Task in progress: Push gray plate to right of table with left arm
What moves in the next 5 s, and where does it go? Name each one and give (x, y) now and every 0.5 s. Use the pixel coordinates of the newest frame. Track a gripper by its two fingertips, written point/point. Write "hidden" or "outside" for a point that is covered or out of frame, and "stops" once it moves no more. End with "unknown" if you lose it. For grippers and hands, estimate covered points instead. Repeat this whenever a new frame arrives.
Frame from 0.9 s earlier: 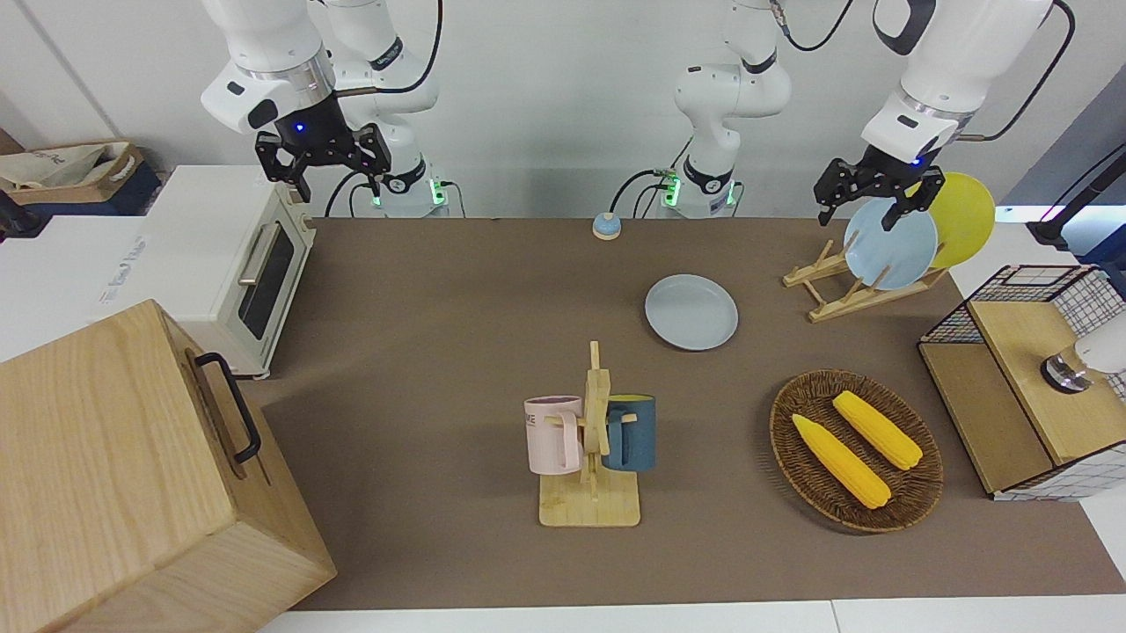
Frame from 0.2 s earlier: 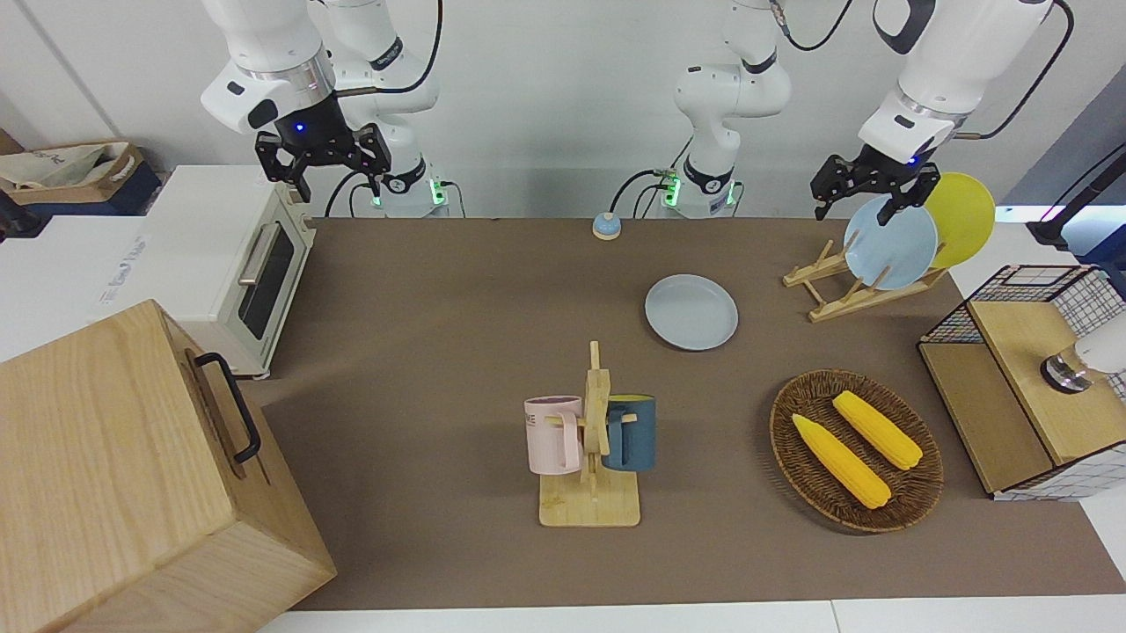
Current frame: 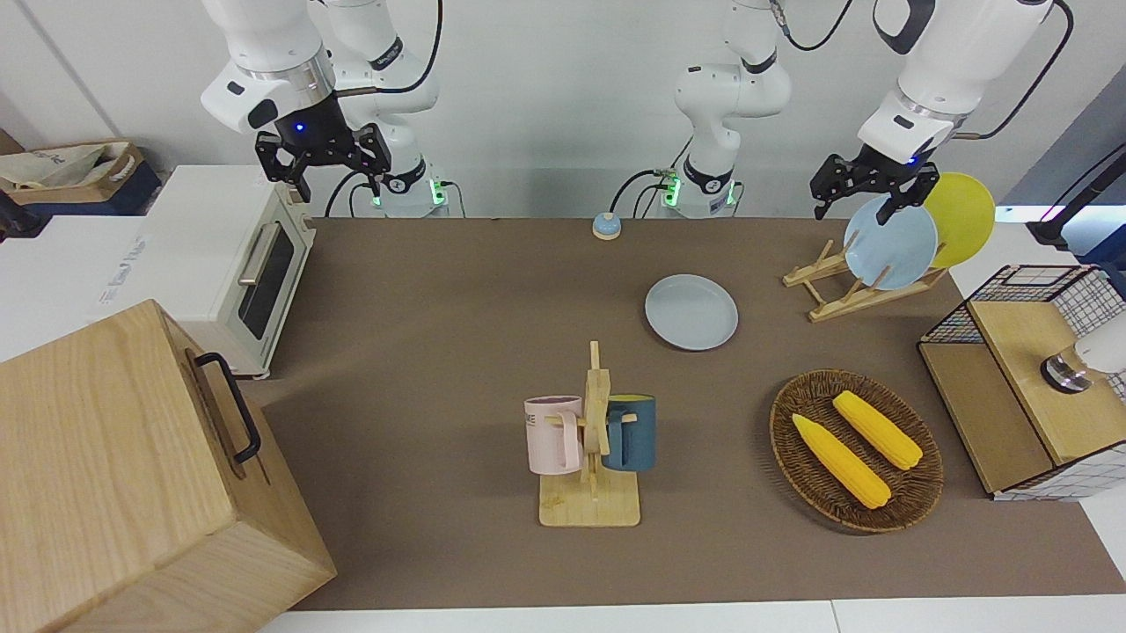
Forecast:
gray plate: (691, 311) (691, 311) (691, 311) (691, 311) (691, 311) (691, 311) (691, 311) (693, 311) (690, 311) (681, 312) (645, 311)
robot's left gripper: (819, 216)/(876, 220) (812, 217)/(868, 222) (791, 241)/(843, 247) (766, 263)/(814, 266) (734, 285)/(779, 287) (724, 295)/(766, 296) (710, 305)/(750, 305) (706, 311)/(739, 311) (723, 313)/(729, 313) (723, 313)/(727, 313) (683, 310)/(685, 309)

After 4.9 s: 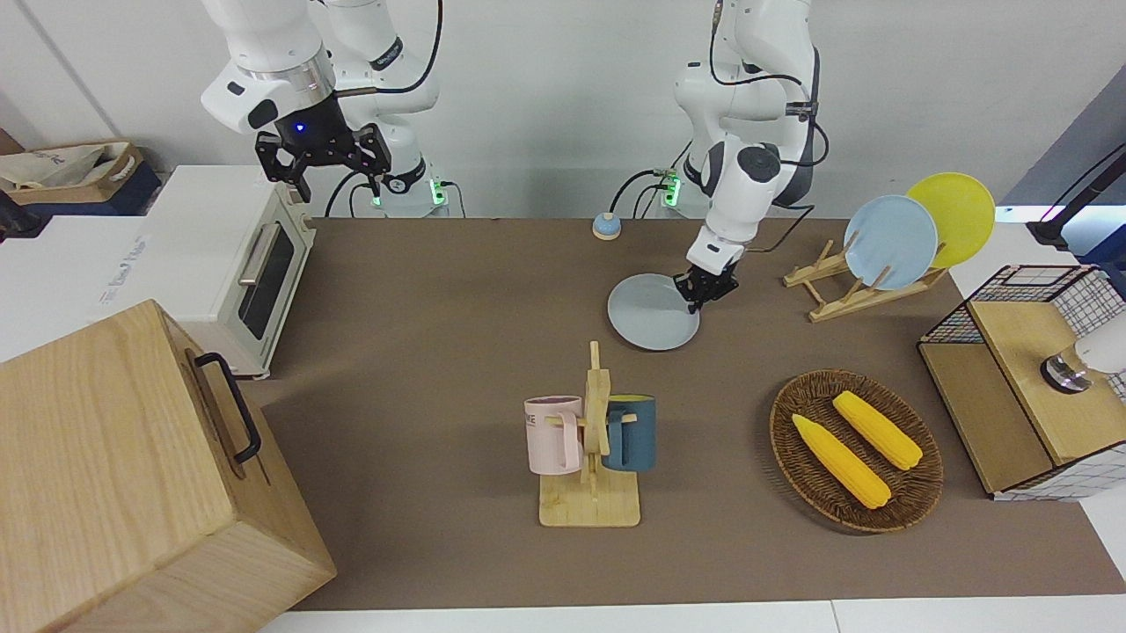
gray plate: (655, 311) (583, 308) (517, 311) (463, 318) (433, 320) stops
robot's left gripper: (691, 310)/(693, 310) (621, 305)/(623, 305) (554, 305)/(556, 305) (502, 308)/(504, 308) (473, 309)/(480, 307) (466, 311)/(502, 303) (500, 309)/(544, 301) (578, 302)/(623, 296) (654, 290)/(702, 288) (715, 274)/(766, 276) (770, 260)/(824, 263)

